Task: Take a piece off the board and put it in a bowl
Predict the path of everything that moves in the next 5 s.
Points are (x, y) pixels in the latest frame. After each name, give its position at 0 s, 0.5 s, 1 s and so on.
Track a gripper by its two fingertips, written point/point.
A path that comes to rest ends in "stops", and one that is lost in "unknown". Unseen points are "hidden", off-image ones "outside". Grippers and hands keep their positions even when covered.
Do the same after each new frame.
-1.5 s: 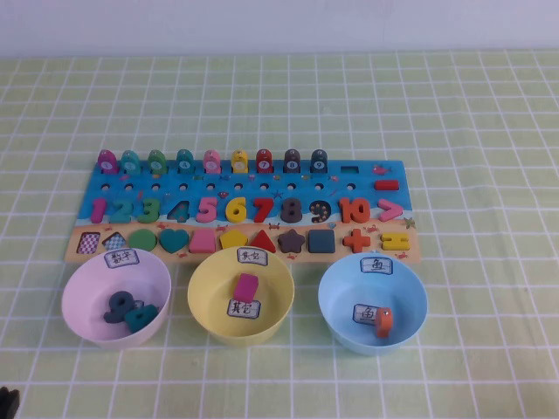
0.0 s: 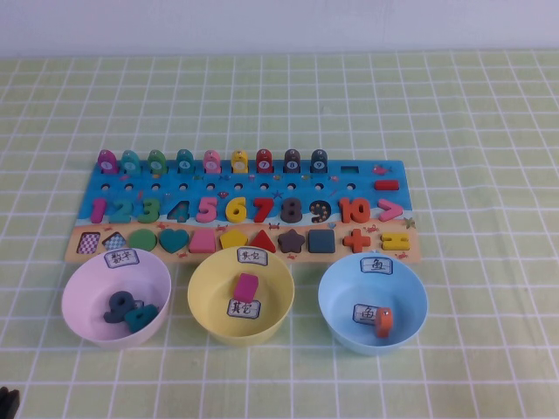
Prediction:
robot's right gripper: outside outside (544, 237)/(544, 237) (452, 195)/(452, 195) (393, 214)/(412, 204) (377, 228)/(406, 219) (406, 221)/(436, 209) (394, 235)/(421, 226) (396, 249)/(423, 243) (382, 241)/(409, 232) (383, 245)/(410, 236)

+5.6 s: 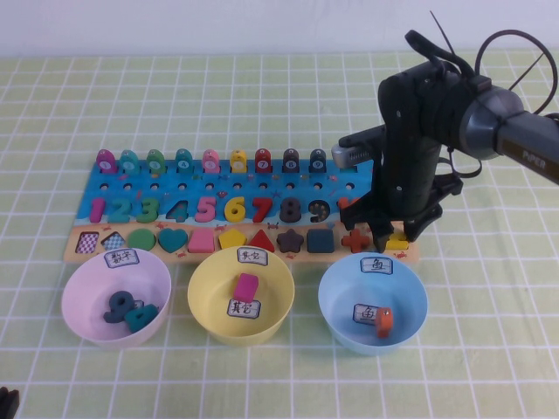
yellow equals sign piece: (395, 241) (395, 241) (392, 227) (389, 207) hidden hidden (238, 324) stops
robot's right gripper: (383, 247)/(408, 239) (383, 246)/(408, 238) (385, 240)/(409, 232) (369, 199)/(394, 191) (297, 189)/(321, 173) (255, 279)/(271, 257) (234, 299)/(252, 273) (243, 225)/(243, 225) (350, 199)/(350, 198) (477, 225)/(477, 225) (507, 340)/(507, 340)

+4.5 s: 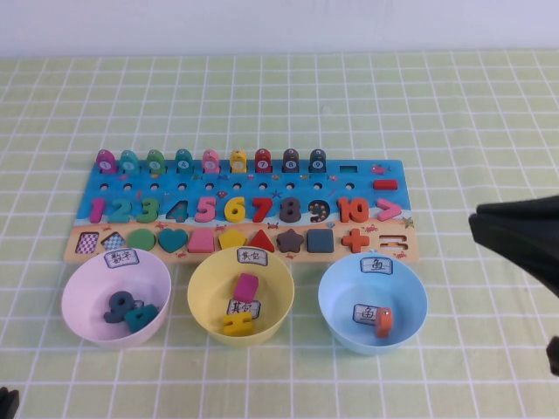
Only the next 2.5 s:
robot's right gripper: (477, 225)/(477, 225) (507, 340)/(507, 340) (491, 275)/(492, 275) outside outside outside

